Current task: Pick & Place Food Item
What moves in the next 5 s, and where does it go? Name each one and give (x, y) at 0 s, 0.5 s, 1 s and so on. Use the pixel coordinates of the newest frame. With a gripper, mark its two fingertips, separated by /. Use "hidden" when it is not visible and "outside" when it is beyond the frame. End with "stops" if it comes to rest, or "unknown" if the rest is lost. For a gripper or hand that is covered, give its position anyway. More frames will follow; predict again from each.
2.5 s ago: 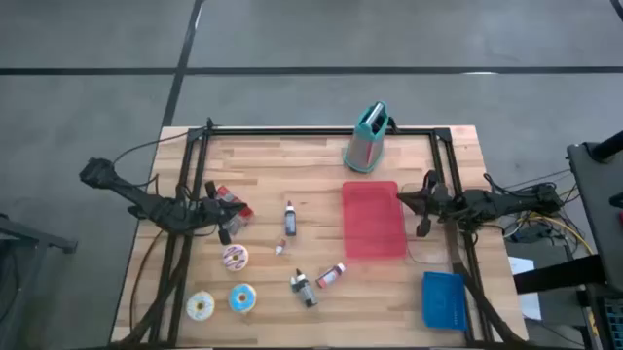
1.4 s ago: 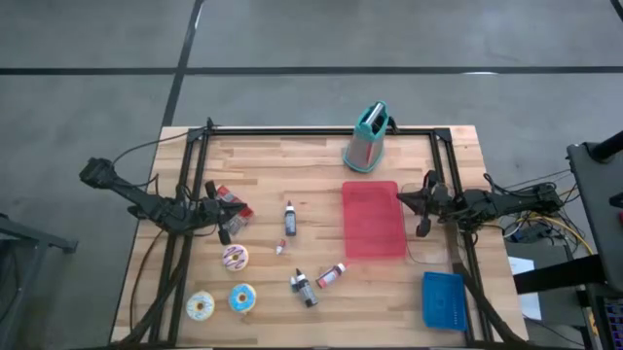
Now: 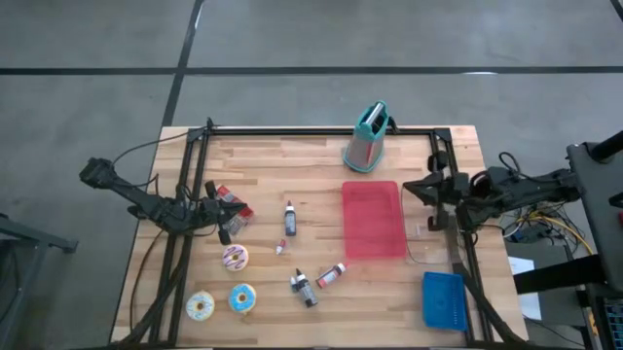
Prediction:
robot's right gripper: (400, 186)/(400, 186) (362, 188)/(362, 188) (318, 190)/(318, 190) (310, 192)/(310, 192) (308, 196)/(308, 196) (304, 209)/(305, 208) (296, 212)/(302, 207) (292, 214)/(303, 205) (291, 211)/(301, 204) (290, 217)/(299, 209) (284, 218)/(294, 210)

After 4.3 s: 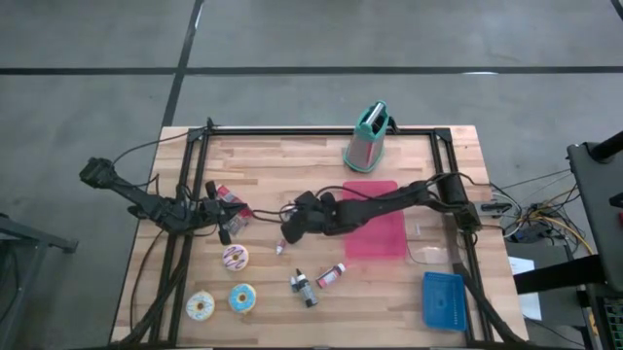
dark food coloring bottle: (290, 220) (290, 220) (290, 220) (290, 217) (290, 217) (292, 212) (302, 207) (324, 213) (348, 232) (373, 251) (411, 284)
robot's right gripper: (291, 215)/(301, 208) (287, 221)/(296, 213) (284, 218)/(293, 210) (287, 224)/(296, 216) (289, 223)/(296, 217) (289, 221)/(295, 217) (299, 213)/(305, 208) (324, 212)/(331, 207) (345, 231)/(351, 226) (372, 260)/(380, 257) (411, 295)/(419, 292)

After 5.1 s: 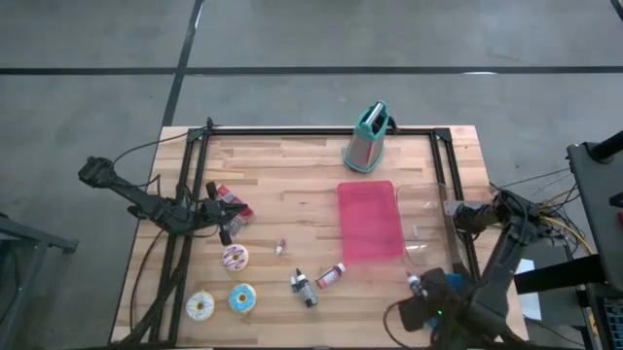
dark food coloring bottle: (419, 291) (431, 296) (443, 301) (444, 298) (439, 304) (436, 304) (441, 300) (443, 298) (440, 299) (437, 304) (434, 305)
robot's right gripper: (419, 301)/(427, 298) (447, 313)/(456, 310) (452, 315)/(460, 312) (446, 311)/(455, 307) (444, 318)/(452, 312) (442, 312)/(447, 303) (446, 311)/(453, 305) (447, 308)/(454, 301) (444, 310)/(451, 303) (441, 312)/(446, 304) (440, 313)/(445, 305)

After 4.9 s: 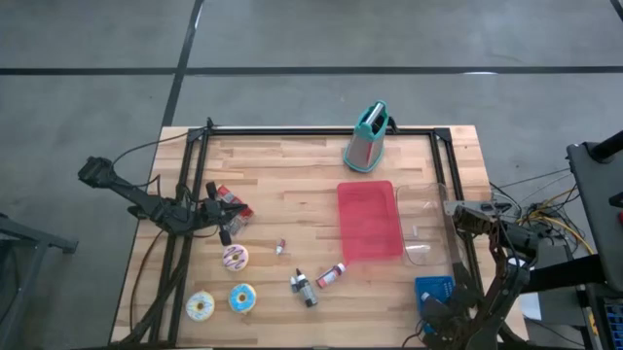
robot's right gripper: (440, 313)/(445, 305) (437, 313)/(444, 304) (436, 315)/(446, 303) (439, 310)/(449, 299) (430, 310)/(440, 297) (407, 297)/(414, 281) (379, 266)/(382, 251) (360, 259)/(355, 246) (348, 268)/(339, 255) (337, 278)/(329, 266) (335, 283)/(327, 270)

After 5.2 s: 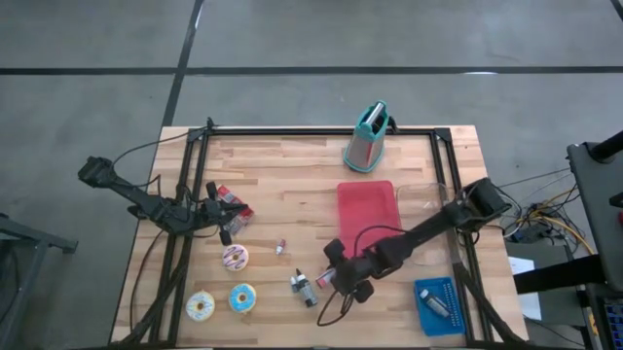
pink food coloring bottle: (330, 276) (330, 276) (330, 275) (329, 275) (318, 272) (329, 257) (366, 269) hidden hidden hidden hidden
robot's right gripper: (335, 282)/(327, 270) (331, 284)/(323, 272) (332, 283)/(326, 274) (332, 282)/(328, 276) (320, 278)/(317, 271) (328, 263)/(329, 256) (362, 273)/(365, 266) (389, 291)/(393, 285) (419, 312)/(424, 307) (431, 311)/(437, 307) (431, 307)/(438, 303)

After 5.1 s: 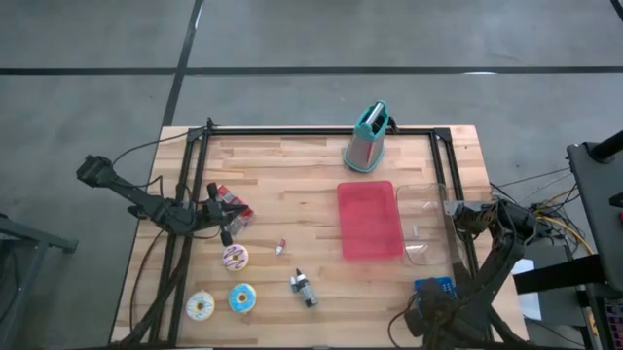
robot's right gripper: (430, 306)/(437, 302) (429, 304)/(437, 301) (428, 306)/(438, 301) (427, 306)/(439, 301) (426, 306)/(440, 300) (426, 307)/(440, 301) (427, 300)/(441, 293) (389, 285)/(399, 272) (356, 270)/(366, 257) (327, 276)/(335, 261) (315, 291)/(321, 276)

